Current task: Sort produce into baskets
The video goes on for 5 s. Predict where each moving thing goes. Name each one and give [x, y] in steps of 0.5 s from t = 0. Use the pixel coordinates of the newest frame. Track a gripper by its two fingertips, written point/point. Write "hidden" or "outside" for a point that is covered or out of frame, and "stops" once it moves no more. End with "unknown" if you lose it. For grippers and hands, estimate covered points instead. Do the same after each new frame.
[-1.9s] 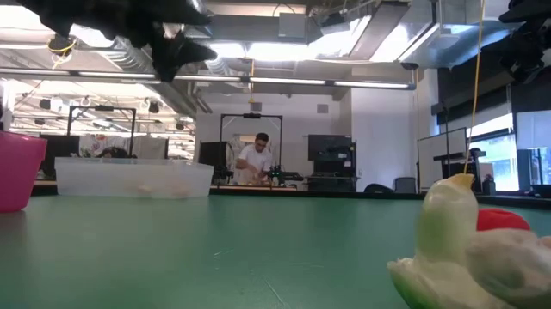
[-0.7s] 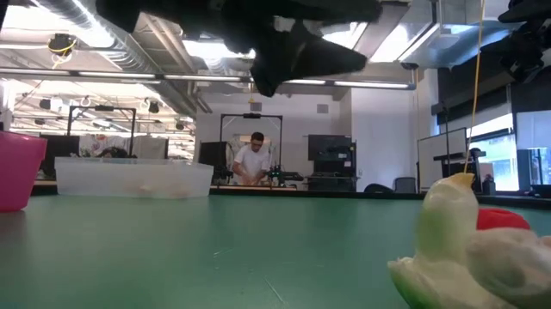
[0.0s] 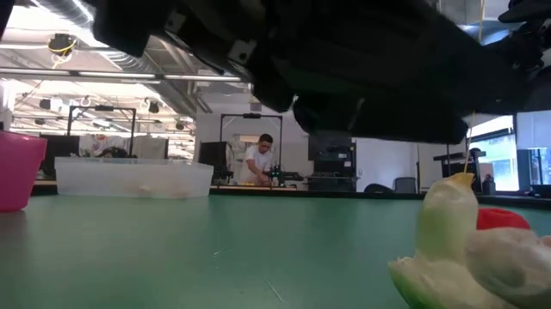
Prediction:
red apple piece: [503, 227] [509, 225] [516, 224] hidden hidden hidden [511, 226] [511, 226] [510, 230] hidden hidden
robot's left gripper: [470, 137]/[528, 104] [463, 229]/[514, 234] [495, 165]/outside [529, 218]/outside [543, 249]/outside [543, 258]/outside [547, 211]/outside [506, 190]/[530, 190] [517, 205]/outside [547, 261]/outside [549, 266]/outside

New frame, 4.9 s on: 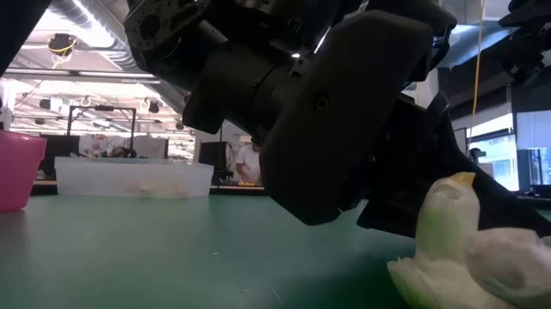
red apple piece: hidden hidden [381, 98] [324, 80] [230, 49] [198, 75] [181, 115] [175, 159] [175, 188] stops
robot's left gripper: [549, 266]/outside [549, 255]/outside [471, 119]/[482, 107] [326, 76]/[327, 70] [236, 49]/[237, 46] [182, 84]/[186, 83] [177, 123]/[182, 122] [171, 144]/[178, 144] [202, 123]/[206, 113] [221, 38]/[205, 8] [245, 66]/[217, 30]

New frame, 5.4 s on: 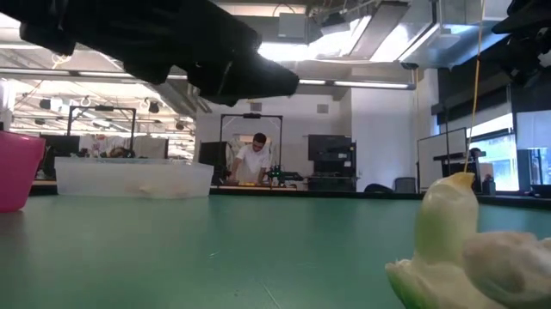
pale green vegetable piece: [445, 254] [445, 254] [445, 254] [445, 254] [444, 254] [424, 218] [378, 130] [331, 41] [248, 62] [187, 112] [179, 158]
whitish garlic bulb: [510, 269] [510, 269] [510, 269] [515, 271] [526, 274] [533, 277] stops
robot's left gripper: [297, 88]/[261, 53] [358, 125]/[311, 90] [427, 164]/[391, 137] [457, 216]/[427, 210] [510, 286]/outside [497, 301]/outside [459, 178]/[457, 158] [357, 51]/[348, 34] [264, 74]/[261, 68] [188, 121]/[193, 120] [162, 145]/[174, 145]

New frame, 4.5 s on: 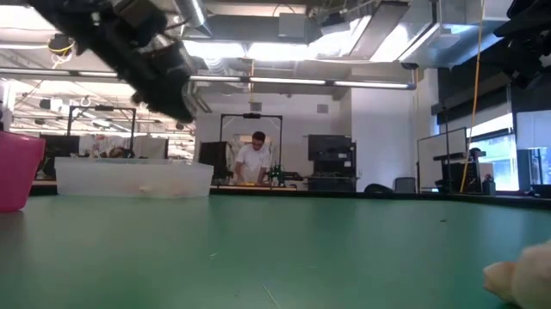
pale green vegetable piece: [187, 112] [179, 158] [174, 183] [172, 187] stops
whitish garlic bulb: [529, 278] [529, 278] [529, 278] [529, 278] [529, 278] [529, 278] [529, 278] [529, 278] [533, 277] [541, 257] [528, 254]
robot's left gripper: [188, 121]/[193, 120] [162, 145]/[174, 145] [210, 103]/[209, 86] [225, 36]/outside [321, 36]/outside [457, 39]/outside [491, 177]/[511, 129] [488, 179]/[502, 141] [530, 253]/outside outside outside

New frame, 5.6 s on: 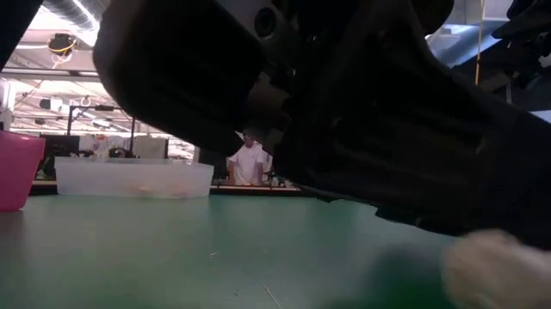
whitish garlic bulb: [498, 273] hidden hidden hidden [311, 99] [206, 102] [165, 126] [162, 139] [160, 151] [156, 166] [158, 185]
robot's left gripper: outside outside outside [539, 170]/[549, 146] [312, 82]/[306, 71] [200, 103]/[201, 102] [160, 126]/[163, 127] [162, 135]/[165, 135] [153, 148]/[157, 150] [158, 152]/[163, 152] [163, 147]/[176, 143]

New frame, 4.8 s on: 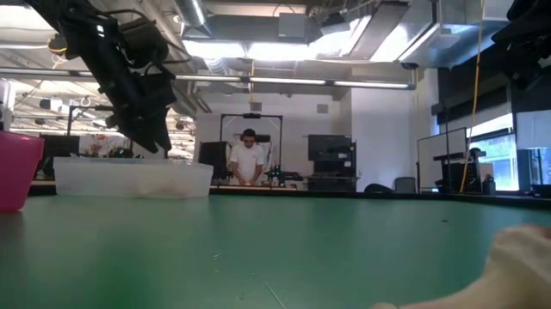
robot's left gripper: [156, 153]/[169, 151] [205, 108]/[216, 91] [242, 29]/outside [293, 32]/outside [438, 10]/outside [543, 106]/outside outside outside outside outside outside

